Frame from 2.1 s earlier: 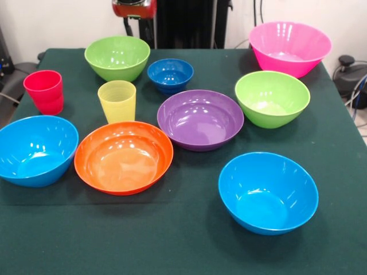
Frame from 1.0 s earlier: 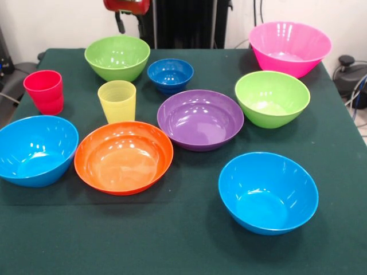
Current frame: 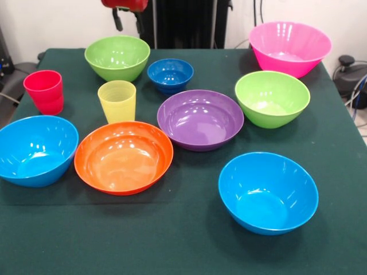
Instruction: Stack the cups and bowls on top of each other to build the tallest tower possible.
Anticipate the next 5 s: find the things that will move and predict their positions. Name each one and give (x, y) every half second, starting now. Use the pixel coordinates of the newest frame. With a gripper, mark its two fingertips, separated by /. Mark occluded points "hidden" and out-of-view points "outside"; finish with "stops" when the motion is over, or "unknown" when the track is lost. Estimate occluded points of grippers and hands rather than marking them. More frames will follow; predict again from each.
green bowl: (118, 59) (118, 59) (118, 59) (121, 59) (125, 57) (124, 57) (119, 51) (111, 42) (107, 43) (104, 44) (97, 49)
gripper: (145, 34)/(130, 32) (153, 39)/(138, 38) (156, 41)/(141, 40) (155, 42)/(140, 40) (155, 44)/(140, 43) (153, 44)/(138, 43) (150, 44)/(140, 43) (142, 48)/(142, 48) (137, 46)/(137, 46) (135, 46)/(135, 46) (127, 46)/(127, 46)

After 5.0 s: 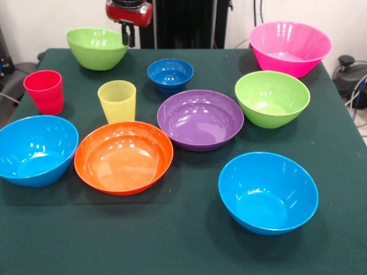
green bowl: (97, 49) (96, 52) (97, 53) (97, 54) (94, 52) (99, 55) (103, 58) stops
gripper: (130, 46)/(130, 46) (126, 48)/(126, 48) (126, 50)/(126, 50) (125, 52)/(125, 52) (115, 41)/(115, 41) (113, 38)/(110, 36) (120, 39)/(106, 34) (121, 38)/(108, 33) (124, 40)/(111, 34) (127, 44)/(114, 38) (130, 51)/(117, 45)

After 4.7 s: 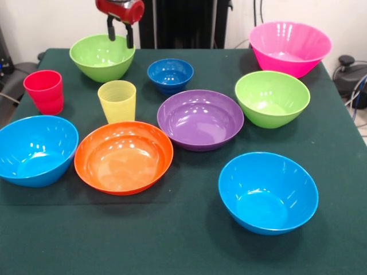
gripper: (129, 46)/(116, 41) (131, 53)/(118, 47) (132, 57)/(119, 50) (132, 58)/(119, 52) (131, 62)/(118, 56) (131, 67)/(117, 61) (133, 68)/(120, 62) (134, 67)/(121, 61) (132, 66)/(119, 59) (131, 65)/(118, 58) (130, 63)/(117, 56)

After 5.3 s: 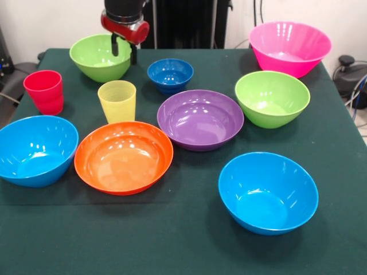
green bowl: (103, 58) (103, 58) (103, 58) (100, 56) (95, 55) (92, 54) (91, 45) (93, 37) (100, 34) (108, 35) (109, 35)
gripper: (131, 63)/(118, 56) (138, 65)/(125, 58) (140, 66)/(127, 60) (133, 64)/(129, 62) (123, 62)/(123, 62) (121, 61)/(121, 61) (113, 50)/(113, 50) (116, 39)/(116, 39) (124, 36)/(124, 36) (136, 37)/(136, 37) (136, 37)/(136, 37)

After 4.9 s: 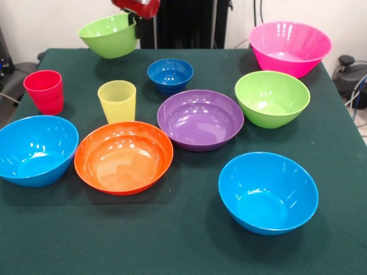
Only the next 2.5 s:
green bowl: (110, 36) (105, 32) (103, 27) (104, 22) (108, 16) (107, 14)
gripper: (137, 37)/(137, 37) (132, 33)/(132, 33) (129, 29)/(129, 29) (134, 20)/(134, 20) (136, 13)/(136, 13) (134, 12)/(134, 12)

